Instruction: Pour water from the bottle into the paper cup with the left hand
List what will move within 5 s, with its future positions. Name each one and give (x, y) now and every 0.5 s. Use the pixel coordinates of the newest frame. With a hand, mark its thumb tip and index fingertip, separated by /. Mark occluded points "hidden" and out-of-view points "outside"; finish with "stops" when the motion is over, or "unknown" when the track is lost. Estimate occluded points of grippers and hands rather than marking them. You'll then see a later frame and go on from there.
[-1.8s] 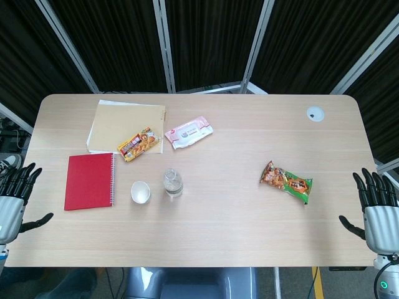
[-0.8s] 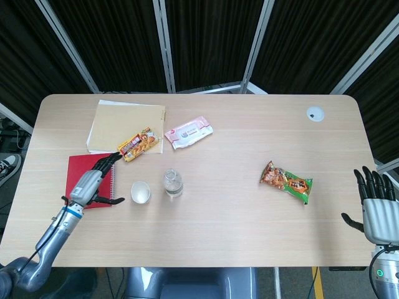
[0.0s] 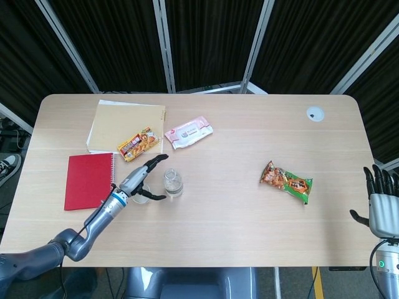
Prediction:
clear plastic water bottle: (173, 183) (173, 183) (174, 182) (176, 179) (170, 168) (128, 156) (101, 166) (109, 174) (113, 174) (111, 170) (109, 168)
left robot hand: (166, 197)/(168, 156) (179, 197)/(180, 157) (183, 191)/(185, 170) (188, 185)/(190, 179) (182, 175)/(184, 168) (141, 163)/(142, 155) (110, 176)/(114, 161) (113, 185)/(121, 169) (116, 185)/(126, 169) (114, 182)/(125, 166) (112, 181)/(124, 164)
right robot hand: (351, 211)/(365, 168) (356, 210)/(372, 167) (356, 210)/(373, 167) (357, 211)/(374, 167) (356, 211)/(373, 168) (352, 212)/(368, 169) (348, 211)/(361, 168) (350, 211)/(365, 168) (354, 211)/(370, 168) stops

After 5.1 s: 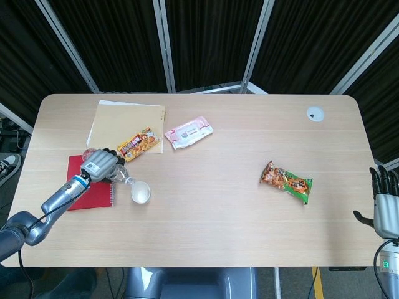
clear plastic water bottle: (108, 168) (108, 167) (108, 166) (106, 164) (104, 162) (105, 162) (105, 165) (118, 161) (149, 165) (179, 183) (183, 193)
left robot hand: (112, 181)/(124, 164) (112, 181)/(124, 163) (112, 180)/(124, 163) (110, 179)/(123, 161) (108, 178)/(122, 160) (108, 178)/(122, 160) (109, 179)/(121, 161) (128, 169)/(132, 157) (163, 173)/(165, 166) (191, 191)/(193, 185) (195, 200)/(198, 192)

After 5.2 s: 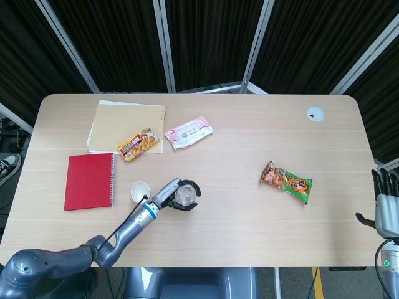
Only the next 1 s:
left robot hand: (197, 204)/(200, 195) (193, 212)/(198, 171) (175, 211)/(181, 166)

